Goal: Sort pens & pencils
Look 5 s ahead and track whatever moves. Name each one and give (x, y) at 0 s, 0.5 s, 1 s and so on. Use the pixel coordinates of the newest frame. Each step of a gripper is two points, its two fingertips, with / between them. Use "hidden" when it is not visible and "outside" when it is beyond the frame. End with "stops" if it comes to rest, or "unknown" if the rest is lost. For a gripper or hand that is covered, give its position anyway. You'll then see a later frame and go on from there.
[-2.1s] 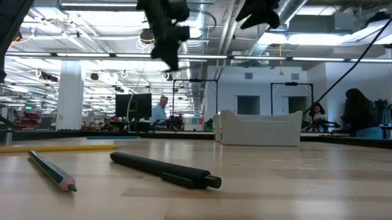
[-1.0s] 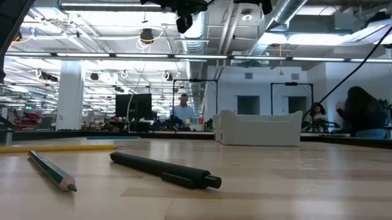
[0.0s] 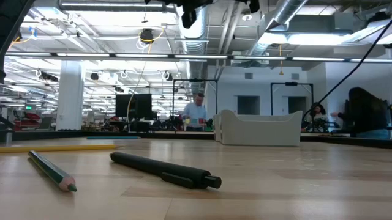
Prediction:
slim dark pen: hidden hidden hidden hidden hidden hidden (230, 21) (233, 54) (237, 81) (241, 100) (244, 103)
robot's left gripper: outside outside outside outside outside outside outside (183, 17)/(184, 11) (171, 32)/(172, 28) (168, 33)/(170, 30) (161, 36)/(163, 32)
robot's right gripper: outside outside outside outside outside outside (223, 5)/(224, 8) (225, 48)/(227, 49) (227, 84)/(228, 84) (232, 103)/(234, 103) (233, 104)/(234, 104)

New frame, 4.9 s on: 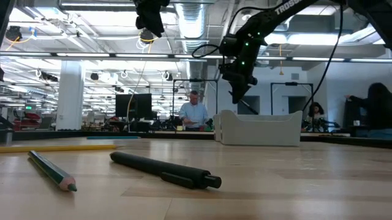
robot's left gripper: (161, 36)/(162, 32) (161, 36)/(163, 32) (161, 37)/(163, 33) (157, 54)/(159, 49) (140, 74)/(143, 70) (137, 65)/(138, 59) (145, 55)/(144, 48) (151, 46)/(147, 37) (156, 49)/(141, 36) (149, 71)/(115, 58) (155, 92)/(106, 78)
robot's right gripper: (233, 104)/(235, 104) (232, 104)/(235, 104) (231, 101)/(234, 101) (211, 62)/(214, 64) (213, 37)/(216, 41) (205, 42)/(206, 48) (218, 35)/(219, 41) (227, 38)/(229, 46) (226, 33)/(228, 42) (223, 30)/(226, 39) (219, 27)/(223, 37)

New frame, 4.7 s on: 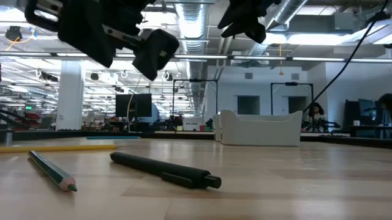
black click pen: (165, 170) (165, 170) (165, 170) (165, 170) (167, 170) (175, 168) (178, 164) (179, 150) (189, 118) (204, 74) (217, 37)
robot's left gripper: (152, 75)/(111, 62) (151, 110)/(98, 98) (160, 156)/(114, 160) (155, 163)/(110, 169) (138, 170)/(102, 173) (119, 175)/(107, 176) (126, 172)/(121, 172) (144, 151)/(142, 151) (175, 121)/(174, 121) (191, 78)/(191, 78) (202, 41)/(202, 40)
robot's right gripper: (220, 27)/(223, 37) (219, 27)/(223, 36) (220, 22)/(223, 33) (222, 15)/(224, 27) (222, 12)/(225, 24) (222, 12)/(224, 24) (221, 13)/(224, 25) (223, 11)/(226, 23) (239, 18)/(243, 27) (245, 28)/(249, 36) (230, 6)/(236, 23)

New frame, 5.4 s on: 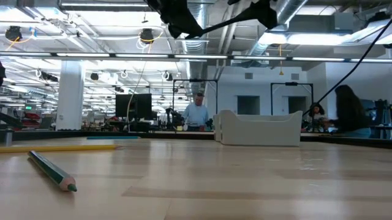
black click pen: (216, 27) (217, 22) (221, 16) (222, 12) (221, 11) (219, 10) (218, 9) (218, 10) (218, 10) (220, 12) (234, 28)
robot's left gripper: (201, 33)/(200, 32) (202, 28)/(202, 27) (206, 24)/(206, 23) (212, 11)/(212, 10) (207, 15)/(207, 14) (207, 15)/(207, 14) (207, 16)/(207, 15) (207, 17)/(207, 16) (206, 18)/(206, 16) (206, 20)/(206, 16) (191, 9)/(191, 6)
robot's right gripper: (230, 4)/(235, 21) (230, 1)/(235, 19) (230, 1)/(235, 19) (230, 1)/(235, 19) outside/(230, 13) outside/(229, 11) (227, 0)/(229, 8) (227, 2)/(228, 7) (227, 2)/(228, 7) (228, 2)/(229, 7) (234, 24)/(236, 27)

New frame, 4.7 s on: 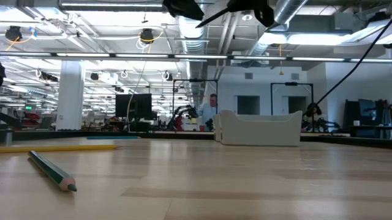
black click pen: (221, 13) (243, 38) (244, 75) (243, 95) (241, 116) hidden hidden hidden hidden hidden hidden
robot's left gripper: (201, 19)/(201, 16) (186, 14)/(186, 11) (180, 26)/(181, 23) (177, 29)/(177, 26) (176, 29)/(177, 26) (176, 29)/(177, 25) (164, 35)/(165, 33) (142, 31)/(138, 24) (116, 47)/(111, 40) (106, 78)/(103, 73) (77, 114)/(77, 113)
robot's right gripper: (229, 7)/(230, 11) (240, 41)/(242, 44) (247, 70)/(249, 73) (239, 100)/(242, 103) (239, 112)/(242, 116) (239, 112)/(245, 117) (233, 74)/(237, 81) (227, 31)/(229, 41) stops

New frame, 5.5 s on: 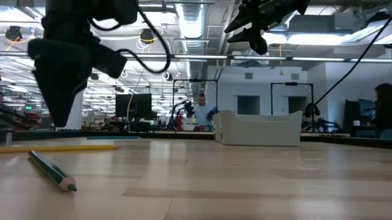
yellow pencil: (55, 149) (55, 149) (55, 149) (56, 149) (59, 150) (75, 144) (107, 113) (156, 50) (174, 20) (180, 5) (179, 3)
robot's left gripper: (60, 124)/(57, 124) (50, 148)/(43, 151) (54, 149)/(49, 152) (59, 150)/(57, 151) (63, 150)/(63, 150) (79, 145)/(79, 145) (108, 113)/(108, 113) (164, 47)/(164, 47) (178, 19)/(178, 19) outside outside
robot's right gripper: (225, 32)/(228, 42) (225, 32)/(228, 42) (225, 32)/(228, 42) (225, 32)/(228, 42) (225, 32)/(228, 42) (225, 32)/(228, 42) (225, 32)/(228, 42) (215, 8)/(216, 21) outside/(209, 3) outside outside

